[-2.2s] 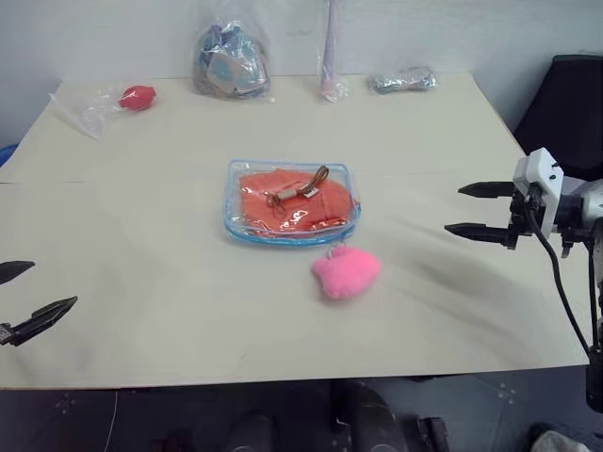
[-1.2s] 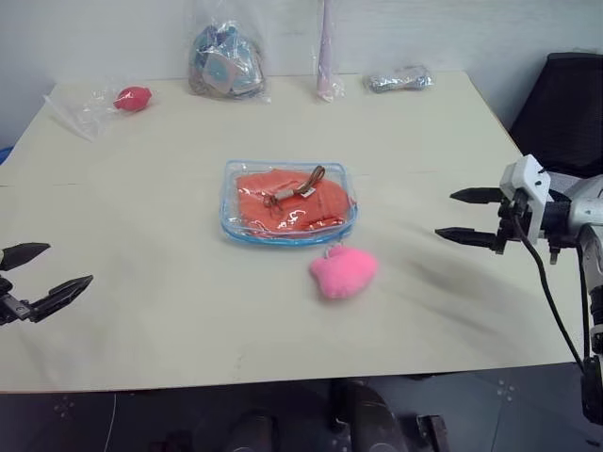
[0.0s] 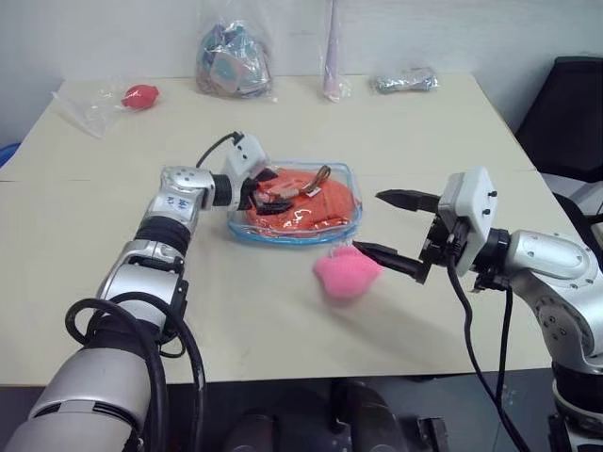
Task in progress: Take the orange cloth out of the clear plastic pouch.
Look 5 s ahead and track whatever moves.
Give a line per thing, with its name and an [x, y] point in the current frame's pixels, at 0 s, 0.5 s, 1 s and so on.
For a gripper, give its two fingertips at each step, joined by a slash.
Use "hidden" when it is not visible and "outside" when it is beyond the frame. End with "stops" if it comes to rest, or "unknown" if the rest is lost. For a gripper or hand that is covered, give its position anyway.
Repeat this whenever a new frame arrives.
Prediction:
brown bundled cord: [298, 190] [288, 178] [172, 193] [12, 257] [33, 271] [38, 284] [34, 286] [34, 286] [36, 285] [41, 280] [41, 280]
clear pouch with blue trim: [293, 202] [293, 202] [293, 202] [301, 202] [301, 202] [295, 202] [292, 202] [280, 206] [256, 216] [217, 238] [227, 236]
orange cloth: [296, 201] [296, 201] [296, 201] [305, 201] [305, 201] [298, 201] [295, 201] [283, 204] [261, 214] [224, 237] [236, 235]
left gripper: [278, 175]/[294, 204] [274, 182]/[279, 191] [164, 202]/[166, 209] [8, 263]/[15, 270] [35, 216]/[66, 236] [138, 189]/[164, 224] [243, 201]/[245, 236] [241, 219]/[240, 237] [213, 242]/[213, 246] [175, 271]/[173, 277] [186, 265]/[182, 272]
right gripper: [375, 195]/[352, 242] [378, 203]/[357, 253] [354, 209]/[345, 263] [328, 213]/[330, 268] [337, 213]/[336, 265] [352, 216]/[346, 266] [370, 212]/[359, 261] [371, 208]/[359, 258] [365, 214]/[357, 265] [352, 236]/[357, 291] [351, 243]/[356, 297]

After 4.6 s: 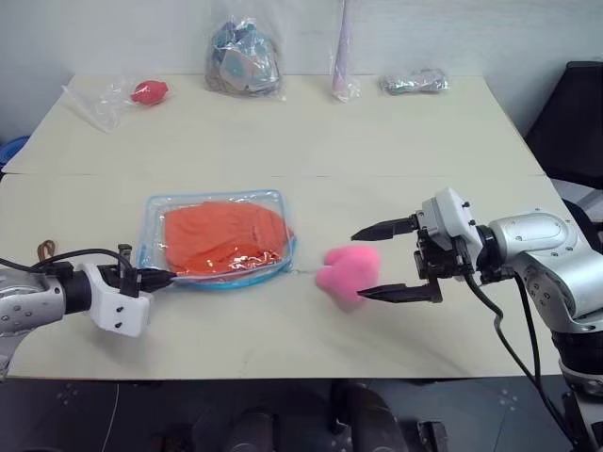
brown bundled cord: [41, 280] [41, 280] [36, 284] [36, 284] hidden hidden [27, 291] stops
clear pouch with blue trim: [217, 238] [230, 236] [224, 241] [223, 242] [219, 244] [218, 245] [218, 245] [218, 245] [218, 245] [216, 245] [212, 245]
orange cloth: [225, 238] [239, 234] [233, 239] [232, 240] [228, 242] [227, 242] [227, 242] [227, 242] [227, 242] [225, 243] [221, 244]
pink plush charm: [350, 272] [347, 272] [344, 271] [345, 272] [338, 273] [320, 276] [281, 323] [265, 325] [258, 326] [254, 327] [237, 327]
left gripper: [177, 274]/[174, 280] [187, 263]/[184, 271] [167, 260]/[169, 294] [149, 238]/[165, 273] [203, 248]/[217, 289] [207, 252]/[221, 292] [181, 248]/[197, 285] [213, 273]/[224, 311] [248, 300]/[251, 340] [250, 320]/[249, 342] [231, 324]/[231, 336]
right gripper: [351, 238]/[356, 293] [351, 244]/[356, 297] [353, 241]/[358, 294] [360, 236]/[357, 283] [355, 250]/[348, 277] [342, 265]/[336, 275] [297, 305]/[294, 319] [288, 295]/[290, 323] [301, 253]/[302, 285] [296, 240]/[298, 272] [277, 257]/[281, 282]

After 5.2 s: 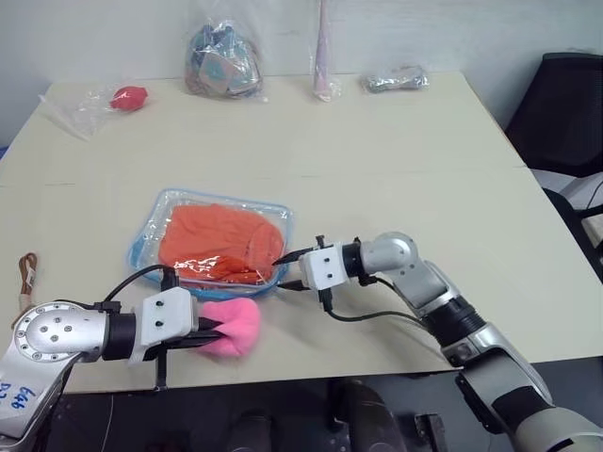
brown bundled cord: [27, 291] [27, 291] [27, 291] hidden [29, 290] [33, 287] [38, 283] stops
clear pouch with blue trim: [211, 244] [218, 244] [248, 243] [275, 243] [275, 244] [278, 245] [281, 245] [284, 244] [292, 242] [300, 241] [303, 241]
orange cloth: [220, 244] [227, 243] [254, 242] [279, 244] [278, 246] [281, 246] [284, 245] [287, 245] [294, 243] [302, 241] [304, 241]
pink plush charm: [230, 327] [226, 318] [187, 304] [151, 300] [168, 304] [179, 306] [180, 302] [186, 301] [207, 302] [228, 303] [233, 303]
left gripper: [224, 323]/[225, 335] [218, 314]/[220, 326] [175, 298]/[180, 307] [137, 291]/[145, 303] [154, 275]/[169, 305] [180, 241]/[196, 291] [221, 244]/[225, 288] [234, 250]/[236, 281] [247, 247]/[250, 266] [260, 244]/[264, 252] [264, 244]/[268, 250]
right gripper: [271, 264]/[276, 285] [273, 269]/[278, 279] [311, 259]/[314, 264] [344, 247]/[348, 260] [350, 245]/[354, 278] [364, 248]/[365, 298] [360, 251]/[359, 304] [357, 252]/[354, 299] [343, 257]/[341, 285] [328, 262]/[327, 272] [341, 245]/[323, 288]

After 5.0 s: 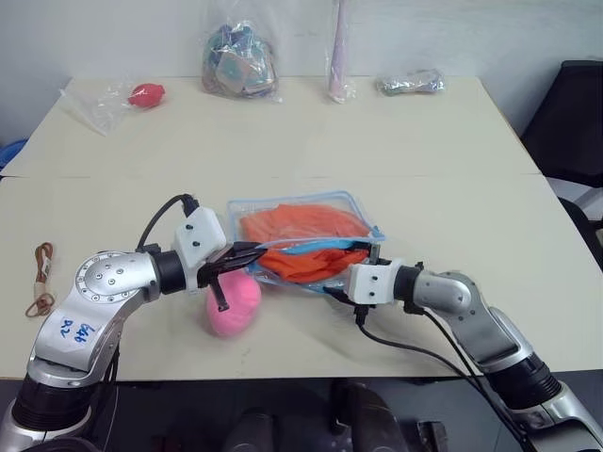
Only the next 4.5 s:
clear pouch with blue trim: [303, 241] [301, 240] [298, 236] [301, 234] [303, 239] [311, 232] [304, 225] stops
orange cloth: [304, 241] [301, 240] [298, 236] [301, 234] [306, 244] [319, 255] [420, 241] [447, 221] [458, 227] [464, 232]
pink plush charm: [233, 303] [233, 303] [233, 303] [236, 305] [253, 306] [253, 299] [254, 298] [250, 299] stops
left gripper: [264, 244]/[268, 250] [265, 245]/[269, 250] [268, 246]/[271, 250] [273, 234]/[277, 239] [279, 224]/[284, 230] [270, 235]/[274, 240] [261, 231]/[271, 252] [211, 225]/[224, 261] [181, 233]/[196, 270] [154, 242]/[169, 277]
right gripper: [341, 245]/[323, 288] [332, 239]/[309, 276] [295, 223]/[287, 263] [302, 246]/[303, 251] [310, 259]/[313, 265] [332, 244]/[334, 259] [452, 198]/[454, 219] [464, 213]/[467, 221] [489, 255]/[485, 274] [535, 281]/[517, 318]

